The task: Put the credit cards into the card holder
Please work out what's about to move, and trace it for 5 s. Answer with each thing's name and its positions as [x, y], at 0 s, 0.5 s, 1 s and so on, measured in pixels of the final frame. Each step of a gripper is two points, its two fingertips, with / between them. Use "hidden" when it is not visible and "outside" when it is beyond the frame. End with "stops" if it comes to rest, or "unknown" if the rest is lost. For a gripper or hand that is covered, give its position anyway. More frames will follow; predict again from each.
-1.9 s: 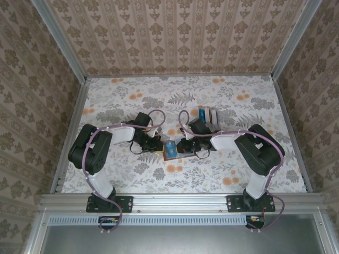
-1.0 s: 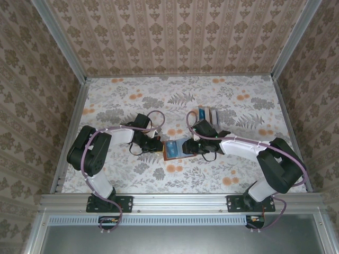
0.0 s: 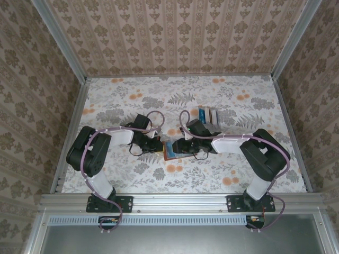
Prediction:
brown card holder with clear sleeves: [180, 149] [181, 149] [182, 148] [183, 148] [184, 149] [184, 149] [185, 149] [186, 149] [187, 150] [188, 151] [190, 153]
blue credit card: [172, 149] [173, 149] [174, 148] [175, 149] [176, 150] [176, 150] [177, 150] [178, 150] [179, 151] [180, 152] [181, 153]
blue credit card: [202, 115] [202, 115] [202, 115] hidden [202, 116] [204, 115] [207, 115] [212, 117] [211, 123] [203, 138] [193, 155]
black credit card: [210, 115] [210, 115] [210, 115] hidden hidden hidden [217, 117] hidden hidden hidden [221, 116]
clear rack of cards: [209, 118] [209, 118] [209, 118] hidden [210, 118] [212, 118] [215, 118] [219, 118] stops
robot's left gripper: [163, 151]/[163, 151] [165, 151]/[165, 151] [165, 151]/[166, 151] [166, 151]/[166, 151] [168, 152]/[168, 152] [168, 152]/[168, 152] [169, 152]/[169, 152] [169, 152]/[169, 152] [170, 152]/[170, 152] [172, 154]/[172, 154] [173, 155]/[173, 155]
robot's right gripper: [172, 150]/[178, 150] [166, 144]/[171, 143] [188, 142]/[196, 141] [205, 110]/[218, 110] [204, 114]/[215, 113] [207, 115]/[218, 113] [214, 112]/[224, 110] [218, 112]/[218, 112] [214, 114]/[215, 114] [200, 149]/[201, 149] [195, 151]/[195, 151]

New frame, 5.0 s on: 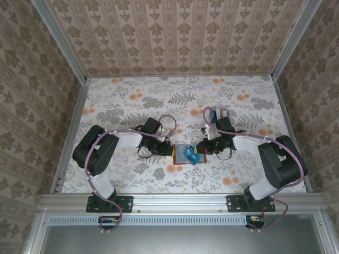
blue credit card: [193, 155] [191, 155] [189, 151] [184, 152] stops
robot's right gripper: [195, 152]/[195, 152] [195, 152]/[196, 153] [193, 148]/[193, 149] [187, 150]/[187, 150] [184, 151]/[188, 151] [190, 147]/[196, 147] [189, 152]/[192, 152] [186, 154]/[189, 154] [187, 151]/[193, 150] [196, 154]/[205, 153] [196, 154]/[201, 153]

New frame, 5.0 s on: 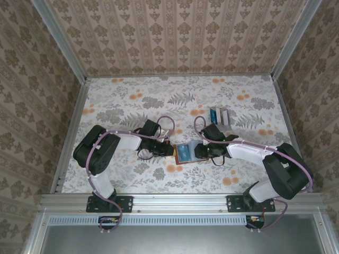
robot's right gripper: [196, 154]/[201, 153] [198, 152]/[198, 152] [191, 153]/[195, 153] [186, 152]/[191, 152] [186, 153]/[188, 153] [189, 153]/[192, 153] [197, 152]/[203, 152] [200, 152]/[208, 152] [196, 154]/[204, 154] [190, 153]/[197, 153] [177, 154]/[181, 154]

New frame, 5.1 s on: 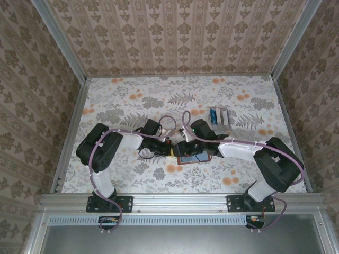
black credit card: [221, 116] hidden hidden hidden hidden [219, 115] [218, 113] [209, 134] [197, 153] stops
clear rack of cards: [220, 119] [220, 119] [220, 119] [222, 118] [226, 118] [228, 117] stops
robot's right gripper: [172, 153]/[176, 153] [197, 130]/[205, 129] [214, 115]/[226, 115] [218, 118]/[229, 117] [225, 115]/[234, 114] [227, 114]/[229, 113] [225, 111]/[226, 111] [209, 137]/[210, 137] [201, 155]/[201, 155] [201, 151]/[201, 151] [202, 151]/[203, 151]

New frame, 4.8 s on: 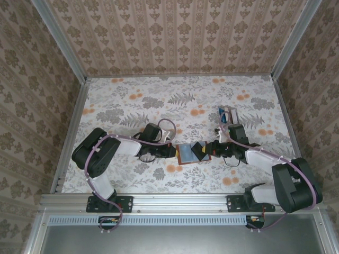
black credit card: [199, 151] [198, 154] [195, 152] [191, 150] [190, 151] stops
robot's right gripper: [203, 150]/[203, 150] [202, 151]/[203, 151] [199, 151]/[200, 151] [196, 150]/[196, 150] [196, 152]/[200, 153] [195, 153]/[196, 154] [192, 153]/[196, 154] [194, 158]/[198, 159] [193, 158]/[193, 158] [196, 157]/[196, 157] [194, 155]/[194, 156]

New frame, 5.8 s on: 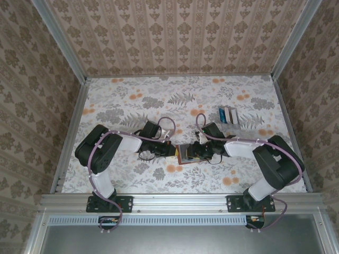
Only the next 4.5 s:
brown card holder with clear sleeves: [194, 153] [194, 153] [194, 153] [194, 153] [194, 153] [194, 153] [192, 154] [186, 156] stops
black credit card: [186, 152] [186, 152] [186, 153] [186, 153] [186, 153] [186, 153] [184, 154] [180, 156] stops
robot's left gripper: [176, 155]/[176, 155] [176, 155]/[176, 155] [177, 155]/[177, 155] [177, 155]/[177, 155] [177, 155]/[177, 155] [177, 155]/[177, 155] [176, 155]/[176, 155] [169, 159]/[169, 159] [167, 160]/[167, 160] [167, 156]/[167, 156]
robot's right gripper: [187, 155]/[191, 156] [191, 156]/[195, 157] [189, 156]/[191, 157] [186, 156]/[192, 156] [188, 155]/[193, 155] [186, 155]/[191, 155] [188, 152]/[195, 151] [202, 149]/[211, 148] [201, 150]/[204, 150] [198, 151]/[198, 151]

